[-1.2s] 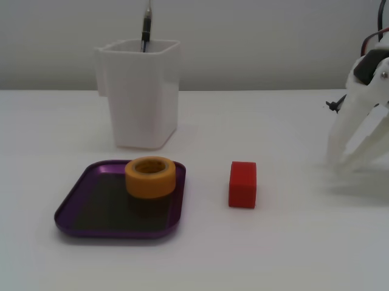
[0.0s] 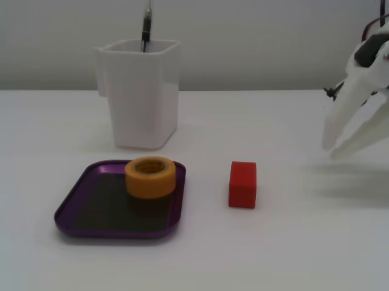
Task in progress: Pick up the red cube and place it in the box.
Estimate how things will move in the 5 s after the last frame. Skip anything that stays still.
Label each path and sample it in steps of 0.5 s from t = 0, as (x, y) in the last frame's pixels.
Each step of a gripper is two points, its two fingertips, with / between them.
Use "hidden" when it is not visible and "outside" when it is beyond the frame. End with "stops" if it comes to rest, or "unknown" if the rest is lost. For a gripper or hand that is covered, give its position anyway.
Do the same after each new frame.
red cube: (243, 184) (243, 184) (243, 184) (247, 185) (263, 168) (235, 111) (155, 163) (151, 178) (148, 192) (145, 204) (145, 204)
gripper: (330, 149)/(329, 148) (301, 120)/(293, 116) (254, 163)/(225, 156) (272, 197)/(239, 193) (264, 194)/(255, 193) (231, 114)/(221, 108) (141, 178)/(131, 173) (138, 199)/(129, 196) (145, 204)/(135, 201) (163, 186)/(135, 179) outside

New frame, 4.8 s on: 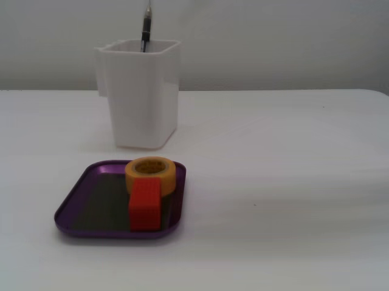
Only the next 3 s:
gripper: (173, 28)/(141, 6) (320, 2)/outside (335, 113)/(312, 99) (336, 171)/(316, 158) (346, 183)/(343, 181) (347, 183)/(346, 182) (347, 183)/(346, 182)

